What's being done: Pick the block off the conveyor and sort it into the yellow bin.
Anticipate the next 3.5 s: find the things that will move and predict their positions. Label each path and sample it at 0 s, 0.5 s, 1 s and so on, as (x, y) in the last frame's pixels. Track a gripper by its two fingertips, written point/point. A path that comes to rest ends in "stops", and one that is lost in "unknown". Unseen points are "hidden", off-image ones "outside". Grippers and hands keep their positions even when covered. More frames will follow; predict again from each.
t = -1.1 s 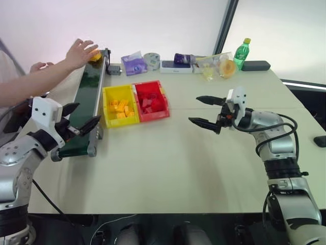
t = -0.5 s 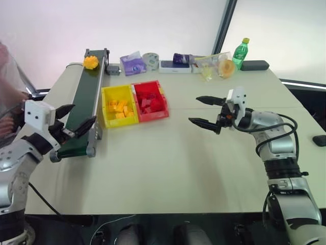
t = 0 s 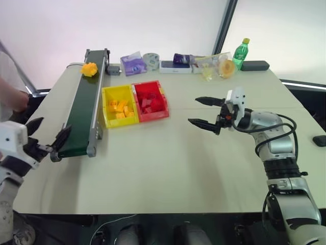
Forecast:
yellow toy block: (89, 69) (88, 77) (85, 86) (82, 96) (80, 105) (79, 107) (103, 106) (121, 106)
left gripper: (44, 117)/(71, 125) (22, 122)/(54, 126) (29, 113)/(59, 116) (47, 102)/(74, 105) (66, 105)/(88, 109) (72, 105)/(90, 108) (95, 96)/(114, 99) (112, 89)/(132, 90)
right gripper: (195, 99)/(187, 119) (193, 100)/(185, 120) (191, 99)/(184, 120) (188, 98)/(182, 120) (189, 97)/(182, 119) (190, 97)/(182, 118) (192, 98)/(184, 118) (195, 100)/(186, 120)

